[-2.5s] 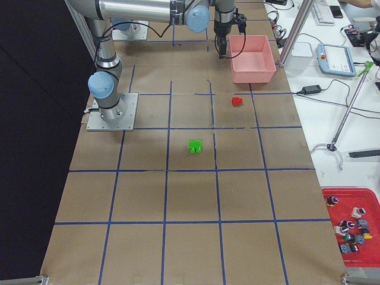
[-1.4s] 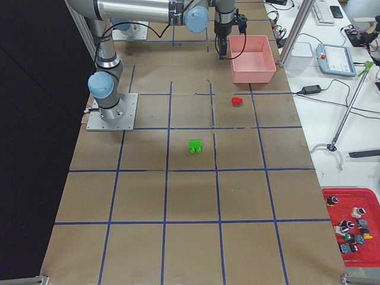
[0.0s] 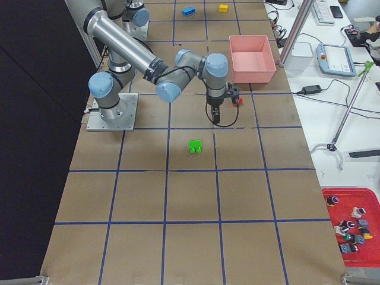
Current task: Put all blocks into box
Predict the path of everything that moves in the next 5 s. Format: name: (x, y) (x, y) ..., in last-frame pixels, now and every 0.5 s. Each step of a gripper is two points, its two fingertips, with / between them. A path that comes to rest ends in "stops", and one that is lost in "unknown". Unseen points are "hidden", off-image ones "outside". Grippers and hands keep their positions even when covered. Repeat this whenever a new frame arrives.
green block: (195, 146) (195, 146) (195, 146) (196, 145) (196, 144) (213, 107) (230, 66) (241, 52) (247, 47) (238, 65) (238, 65)
robot's left gripper: outside outside outside (187, 0)/(194, 5) (190, 8)/(196, 13) (189, 10)/(195, 15) (189, 12)/(193, 15) (189, 9)/(193, 13) outside outside outside
robot's right gripper: (212, 109)/(214, 124) (200, 129)/(200, 145) (194, 138)/(194, 153) (193, 139)/(193, 153) (194, 141)/(194, 151) (209, 113)/(211, 122) (227, 63)/(233, 71) (241, 43)/(249, 48) (244, 40)/(255, 46) (245, 43)/(258, 50) (240, 68)/(246, 80)

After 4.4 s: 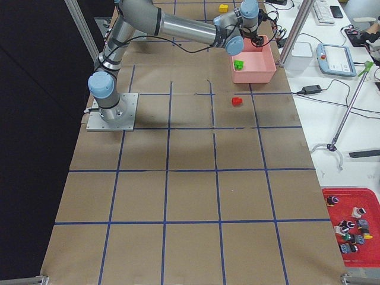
red block: (237, 101) (237, 101) (237, 101) (237, 100) (238, 98) (240, 96) (242, 90) (247, 69) (252, 48) (248, 59) (247, 59)
blue block: hidden hidden hidden (248, 18) (250, 33) (253, 47) (255, 58) stops
robot's left gripper: outside outside outside (251, 23)/(252, 28) (254, 46)/(255, 52) (256, 36)/(259, 44) (252, 6)/(255, 13) outside outside outside/(229, 4) (227, 9)/(225, 14)
robot's right gripper: (245, 40)/(257, 48) (242, 64)/(250, 75) (234, 84)/(237, 95) (233, 93)/(236, 104) (233, 96)/(236, 106) (234, 100)/(234, 104) (237, 90)/(239, 95) (245, 55)/(248, 59) (252, 42)/(256, 45) (248, 40)/(258, 46) (243, 40)/(254, 49)

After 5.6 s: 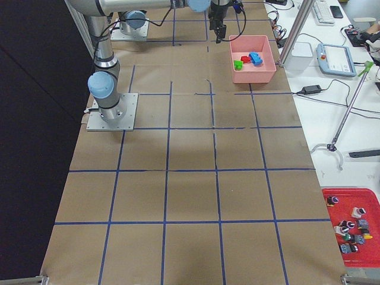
yellow block: hidden hidden hidden hidden (249, 15) (250, 23) (253, 37) (256, 50) stops
robot's left gripper: (225, 8)/(223, 13) (224, 6)/(223, 10) outside outside (241, 4)/(244, 8) (251, 35)/(256, 38) (254, 43)/(260, 48) (251, 26)/(258, 33) (233, 2)/(237, 9) outside outside
robot's right gripper: (212, 32)/(218, 44) (185, 33)/(186, 44) (184, 39)/(184, 49) (188, 36)/(187, 47) stops

